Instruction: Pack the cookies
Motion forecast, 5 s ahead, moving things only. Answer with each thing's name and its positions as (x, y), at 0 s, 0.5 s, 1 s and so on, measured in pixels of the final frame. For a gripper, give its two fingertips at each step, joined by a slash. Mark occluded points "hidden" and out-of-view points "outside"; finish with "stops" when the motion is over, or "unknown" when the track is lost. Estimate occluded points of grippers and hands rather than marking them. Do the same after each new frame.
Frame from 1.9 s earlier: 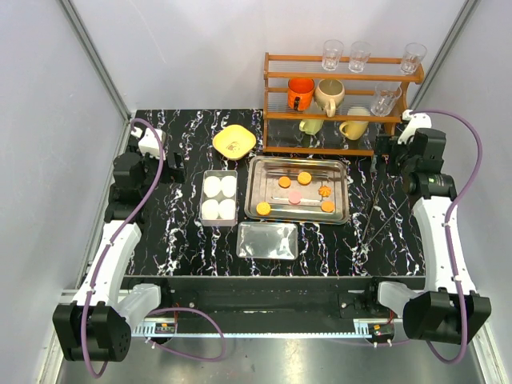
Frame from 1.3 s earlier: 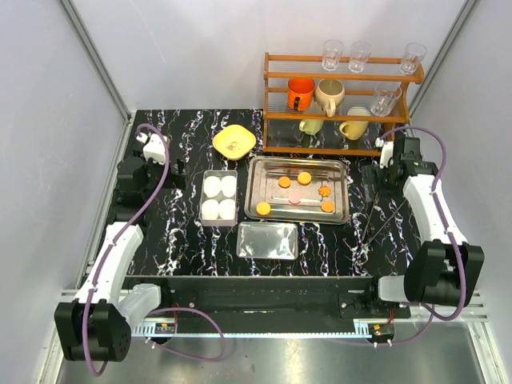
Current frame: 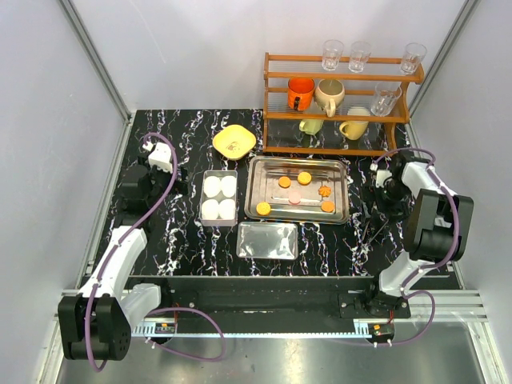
metal tongs: (382, 210) (382, 210) (380, 210) (377, 206) (376, 204) (376, 202) (376, 201) (376, 201) (376, 200) (377, 198) (381, 197)
robot's right gripper: (364, 224)/(388, 225) (360, 226)/(383, 227) (362, 223)/(386, 224) (369, 224)/(386, 224) (374, 221)/(388, 219) (375, 215)/(390, 212) (373, 214)/(390, 211) (372, 210)/(389, 208) (373, 210)/(389, 207) (374, 209)/(389, 207) (379, 208)/(388, 206)

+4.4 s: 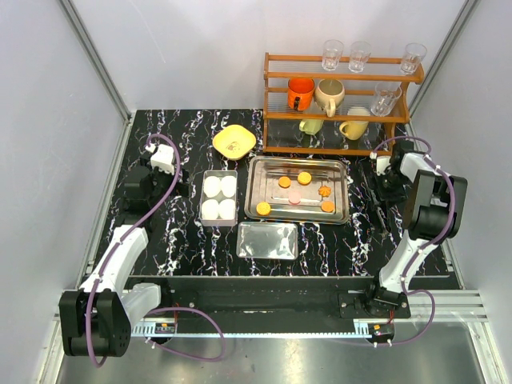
metal tongs: (377, 198) (382, 197) (380, 196) (383, 186) (380, 176) (368, 172) (345, 177) (329, 180) (326, 182) stops
robot's right gripper: (374, 209)/(389, 207) (379, 208)/(388, 207) (377, 204)/(385, 203) (380, 191)/(388, 190) (382, 180)/(391, 178) (370, 177)/(379, 174) (348, 188)/(356, 184) (332, 191)/(341, 185) (330, 190)/(341, 184) (329, 191)/(339, 186) (330, 192)/(337, 188)

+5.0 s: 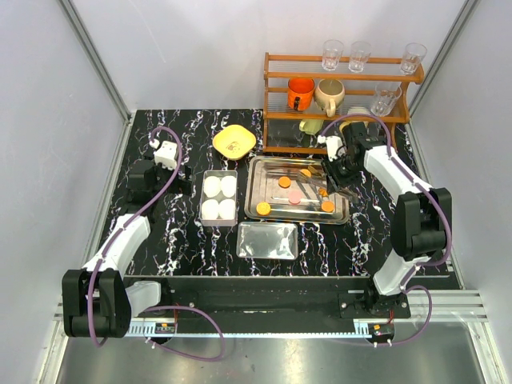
metal tongs: (325, 182) (323, 178) (310, 166) (281, 176) (252, 189) (238, 198) (236, 202) (235, 203) (235, 203) (234, 202) (236, 195)
round light orange cookie: (305, 174) (303, 174) (287, 160) (255, 174) (224, 190) (210, 202) (209, 206) (210, 208) stops
robot's left gripper: (169, 169)/(194, 176) (168, 169)/(194, 176) (167, 169)/(193, 175) (159, 164)/(187, 167) stops
robot's right gripper: (330, 192)/(336, 189) (327, 186)/(334, 183) (315, 174)/(321, 170) (277, 178)/(281, 171) (256, 193)/(259, 187) (248, 202)/(250, 196) (246, 206)/(248, 199) stops

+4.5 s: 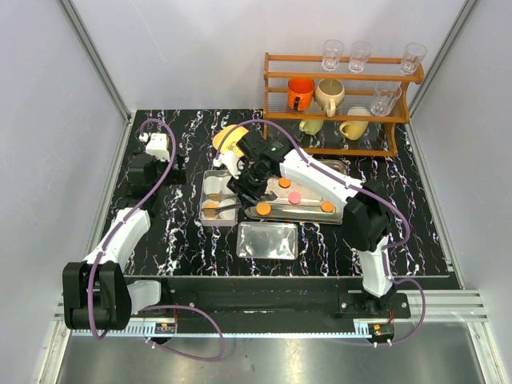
metal tongs: (234, 202) (236, 194) (238, 186) (259, 179) (289, 177) (301, 181) (304, 183) (305, 184) (305, 185) stops
robot's right gripper: (245, 207)/(249, 198) (244, 206)/(248, 197) (246, 196)/(250, 186) (273, 183)/(280, 174) (302, 184)/(311, 176) (306, 187)/(316, 180) (309, 190)/(318, 183) (309, 192)/(318, 185) (310, 193)/(319, 187) (309, 194)/(318, 189) (311, 198)/(319, 193)

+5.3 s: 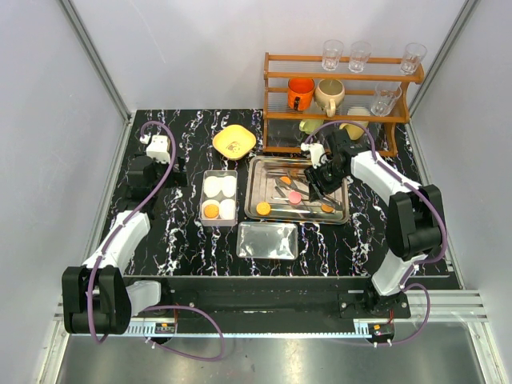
metal tongs: (306, 190) (307, 190) (307, 190) (303, 182) (286, 175) (265, 185) (256, 197) (254, 202) stops
round dark orange cookie: (285, 181) (285, 180) (286, 179) (281, 172) (261, 166) (237, 181) (229, 197) (227, 203) (226, 206) stops
robot's right gripper: (312, 200)/(320, 195) (313, 201)/(321, 196) (315, 200)/(320, 196) (315, 192)/(321, 189) (295, 182)/(299, 177) (272, 193)/(275, 188) (264, 202)/(268, 197) (261, 206)/(264, 201) (262, 209)/(264, 204) stops

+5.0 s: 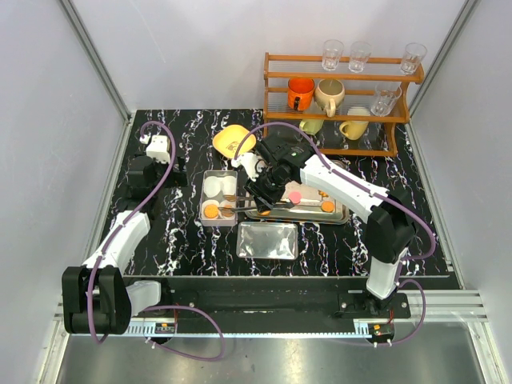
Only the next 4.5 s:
metal tongs: (252, 204) (251, 203) (255, 193) (283, 183) (305, 193) (312, 201) (315, 202) (315, 202) stops
robot's right gripper: (260, 211)/(265, 203) (260, 210)/(265, 202) (262, 201)/(266, 193) (292, 186)/(298, 180) (313, 204)/(320, 198) (317, 207)/(325, 201) (321, 210)/(329, 204) (321, 211)/(329, 206) (322, 214)/(329, 209) (322, 216)/(330, 212)

